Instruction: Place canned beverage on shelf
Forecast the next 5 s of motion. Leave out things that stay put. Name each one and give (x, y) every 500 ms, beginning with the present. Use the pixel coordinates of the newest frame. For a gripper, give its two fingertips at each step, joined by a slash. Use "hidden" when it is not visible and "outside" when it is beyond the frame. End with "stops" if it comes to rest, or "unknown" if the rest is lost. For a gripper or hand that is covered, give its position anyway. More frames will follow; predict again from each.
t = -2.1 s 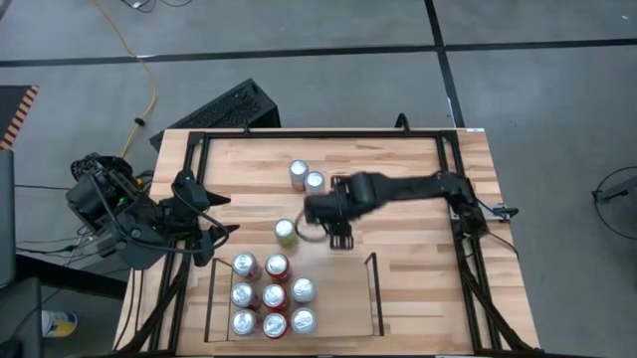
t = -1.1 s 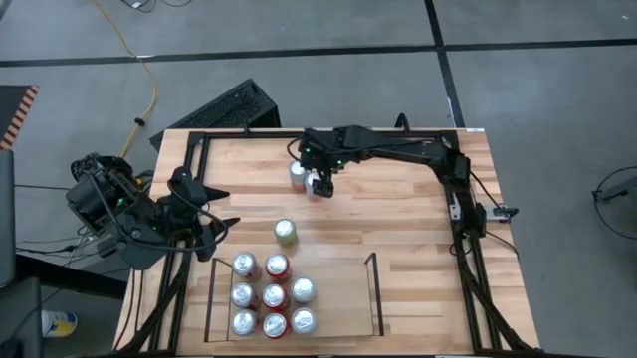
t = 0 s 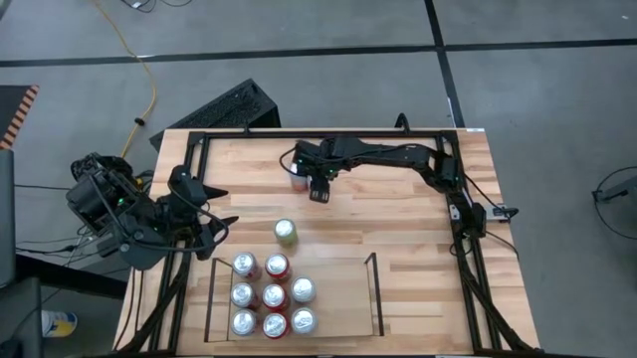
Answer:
silver and orange beverage can: hidden (323, 187) (352, 257) (351, 311) (343, 311) (338, 312) (336, 314) hidden hidden hidden (336, 308)
robot's right gripper: (315, 187)/(318, 173) (326, 193)/(325, 178) (367, 259)/(352, 246) (368, 311)/(351, 304) (354, 311)/(337, 306) (352, 313)/(335, 308) (349, 315)/(332, 310) (353, 318)/(334, 311) (353, 319)/(330, 309) (345, 316)/(324, 301) (327, 303)/(333, 279)

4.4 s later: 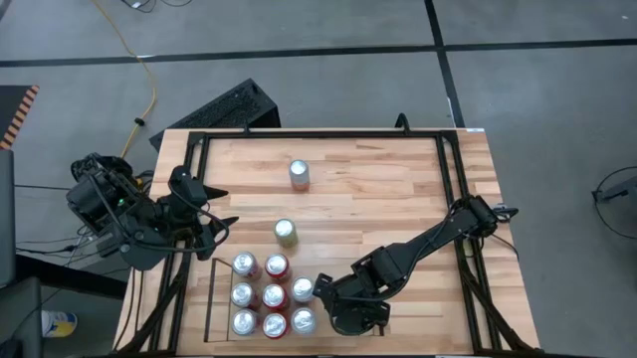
robot's right gripper: (350, 320)/(327, 308) (327, 306)/(329, 280) (330, 304)/(342, 284) (334, 314)/(346, 294) (337, 316)/(349, 296) (339, 312)/(345, 292) (353, 315)/(348, 293) (360, 314)/(350, 295) (359, 314)/(345, 293) (354, 314)/(344, 290) (351, 318)/(352, 292)

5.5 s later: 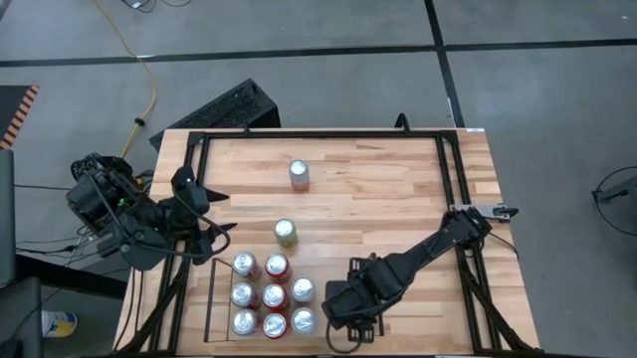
robot's right gripper: (353, 318)/(354, 291) (355, 313)/(357, 284) (352, 317)/(354, 288) (351, 311)/(354, 291) (341, 315)/(342, 297) (340, 319)/(339, 300) (340, 318)/(339, 299) (335, 320)/(334, 301) (339, 323)/(337, 304) stops

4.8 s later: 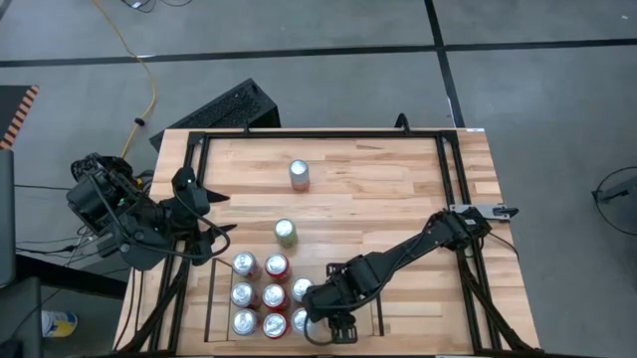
robot's left gripper: (232, 199)/(238, 225) (232, 199)/(238, 225) (232, 199)/(238, 225) (232, 199)/(238, 225) (232, 198)/(238, 224) (239, 188)/(248, 212) (245, 139)/(261, 157) (282, 124)/(294, 137) (295, 143)/(306, 155) (293, 152)/(304, 165) (291, 157)/(302, 169)
robot's right gripper: (335, 324)/(333, 304) (334, 328)/(332, 303) (332, 328)/(332, 302) (336, 329)/(335, 305) (349, 296)/(349, 270) (350, 200)/(356, 174) (354, 176)/(362, 152) (358, 182)/(370, 159) (361, 171)/(372, 146) (360, 171)/(371, 147) (359, 180)/(369, 156)

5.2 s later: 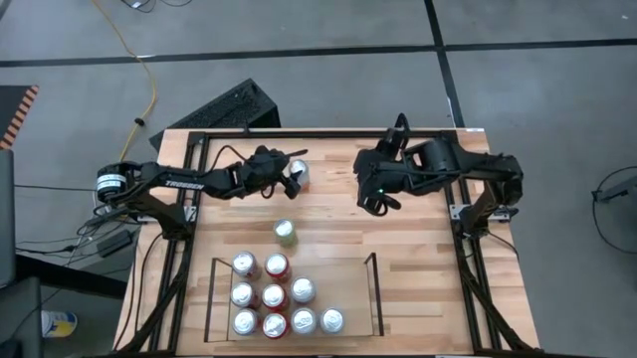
silver and orange beverage can: (299, 175) (299, 178) (298, 176) (298, 175) (298, 175) (300, 175) (301, 179) (308, 191) (310, 199) (310, 207) (309, 214)
robot's left gripper: (291, 157)/(302, 170) (293, 162)/(304, 175) (297, 153)/(308, 170) (291, 157)/(304, 174) (293, 163)/(305, 179) (297, 166)/(310, 180) (301, 167)/(311, 180) (318, 177)/(318, 195) (318, 190)/(312, 209) (319, 197)/(311, 217) (318, 204)/(309, 224)
robot's right gripper: (358, 177)/(368, 153) (357, 173)/(368, 149) (358, 173)/(367, 149) (360, 172)/(369, 148) (359, 169)/(368, 145) (359, 170)/(368, 146) (349, 178)/(351, 153) (345, 183)/(337, 158) (329, 202)/(317, 179) (315, 209)/(303, 186) (319, 220)/(304, 199)

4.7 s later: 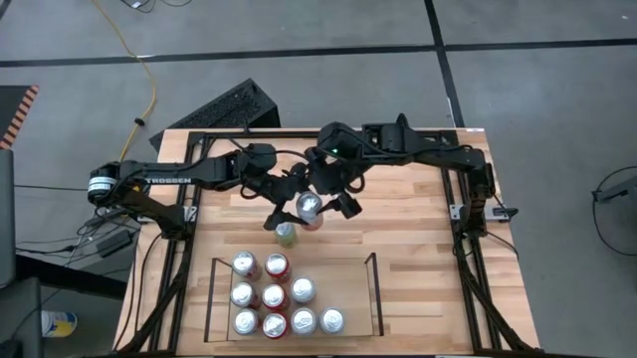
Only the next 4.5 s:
silver and orange beverage can: (310, 211) (309, 217) (307, 206) (307, 203) (309, 201) (308, 204) (313, 197) (315, 192) (315, 196) (315, 198)
robot's left gripper: (319, 201)/(310, 221) (318, 207)/(308, 227) (316, 199)/(307, 220) (318, 192)/(309, 214) (318, 190)/(309, 212) (319, 198)/(308, 220) (325, 188)/(315, 212) (323, 180)/(315, 205) (323, 182)/(315, 207) (324, 185)/(316, 209)
robot's right gripper: (315, 213)/(302, 191) (320, 220)/(305, 200) (321, 207)/(309, 185) (327, 197)/(315, 172) (319, 207)/(306, 183) (331, 210)/(316, 188) (352, 196)/(336, 172) (342, 184)/(333, 158) (325, 207)/(312, 183) (344, 203)/(330, 176)

